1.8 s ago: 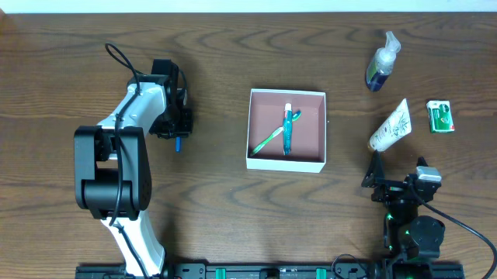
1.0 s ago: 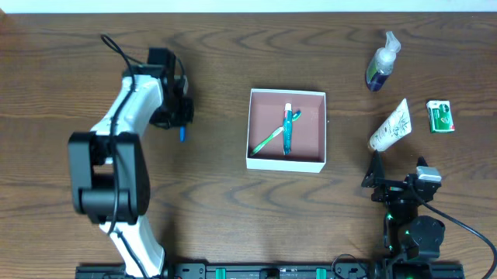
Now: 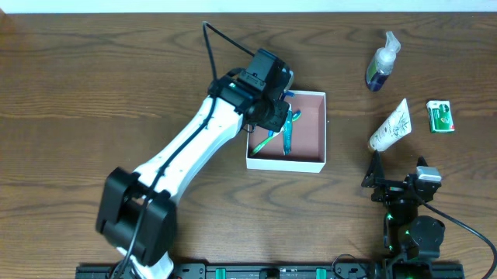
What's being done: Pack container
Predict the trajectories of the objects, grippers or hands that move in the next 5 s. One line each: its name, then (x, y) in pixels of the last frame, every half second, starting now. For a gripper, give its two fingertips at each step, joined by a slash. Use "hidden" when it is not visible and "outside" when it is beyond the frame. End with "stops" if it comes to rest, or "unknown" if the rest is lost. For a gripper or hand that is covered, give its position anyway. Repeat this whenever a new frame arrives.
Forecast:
blue razor: (279, 113) (276, 118) (272, 122) stops
robot's left gripper: (280, 116)/(281, 116) (274, 119)/(275, 119) (270, 118)/(275, 121) (270, 116)/(276, 119) (267, 86)/(289, 97) (195, 107)/(239, 123) (130, 155)/(183, 163) (110, 192)/(160, 198) (130, 179)/(170, 169) stops
robot's right gripper: (377, 152)/(418, 157) (377, 152)/(418, 157) (377, 152)/(418, 157) (377, 152)/(418, 157) (377, 152)/(418, 157) (377, 152)/(418, 157) (377, 152)/(418, 157) (377, 152)/(418, 157) (377, 152)/(418, 157) (377, 152)/(417, 157) (370, 149)/(409, 143)

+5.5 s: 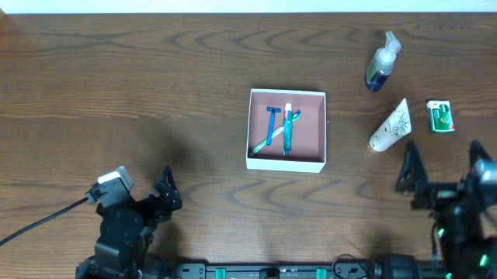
green soap box: (440, 116) (440, 116) (440, 116) (440, 116) (440, 116) (440, 116) (439, 117) (447, 96) (458, 70) (426, 25) (350, 29)
robot's right gripper: (412, 138)/(471, 139) (460, 73)/outside (466, 76)/outside (442, 96)/(480, 101) (429, 116)/(463, 120) (420, 121)/(453, 123) (420, 119)/(447, 118) (435, 119)/(445, 120) (448, 77)/(461, 79) (422, 10)/(439, 10) (332, 21)/(351, 21)

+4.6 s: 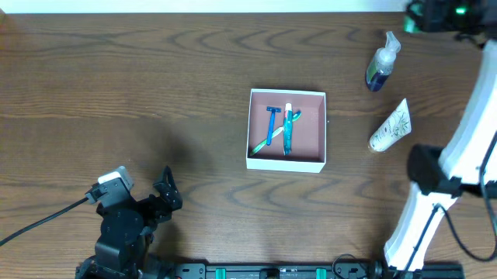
green soap box: (416, 15) (333, 33) (300, 82) (295, 106) (291, 126) (287, 127) (285, 126) (286, 126) (287, 129) (285, 132) (283, 134)
robot's right gripper: (402, 4)/(420, 3) (323, 31)/(341, 31) (292, 83)/(308, 83) (286, 107)/(300, 111) (288, 127)/(301, 132) (283, 128)/(295, 132) (280, 125)/(293, 128) (279, 126)/(294, 127) (280, 130)/(298, 132) (279, 133)/(296, 133) (274, 137)/(293, 137)

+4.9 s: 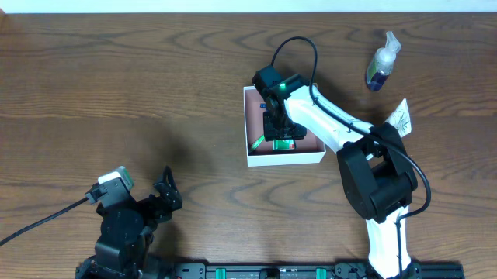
robot's right gripper: (275, 137)/(292, 137) (270, 138)/(297, 137) (265, 121)/(300, 118) (313, 68)/(356, 68) (376, 24)/(420, 28) (374, 33)/(413, 31) (369, 51)/(405, 48) (377, 50)/(399, 48) (375, 50)/(396, 49) (378, 45)/(398, 44) (378, 46)/(399, 44)

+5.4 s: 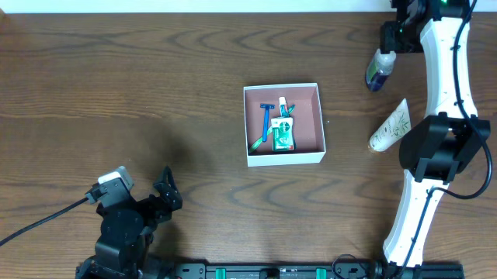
pump bottle with blue liquid: (382, 64) (382, 64) (383, 67) (385, 75) (404, 60) (369, 74) (326, 82) (311, 88) (308, 87) (305, 93) (305, 94)
robot's right gripper: (383, 46)/(404, 46) (382, 46)/(400, 46) (381, 48)/(397, 48) (385, 50)/(392, 50) (407, 26)/(415, 26) (365, 38)/(372, 37) (316, 48)/(323, 47) (304, 58)/(311, 57) (301, 55)/(307, 54) (299, 64)/(306, 64) (299, 65)/(306, 64)

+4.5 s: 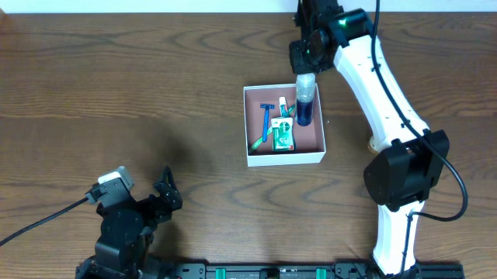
white tube with leaf print: (392, 128) (392, 128) (392, 128) (392, 128) (392, 128) (392, 128) (392, 128) (392, 128) (392, 128) (392, 130) (383, 97)
robot's right gripper: (299, 64)/(306, 64) (299, 65)/(306, 64) (296, 69)/(307, 68) (297, 70)/(307, 69) (292, 72)/(313, 69) (326, 44)/(362, 41) (392, 92)/(436, 95) (402, 105)/(441, 111) (389, 118)/(420, 121) (399, 118)/(399, 118) (404, 78)/(404, 78)

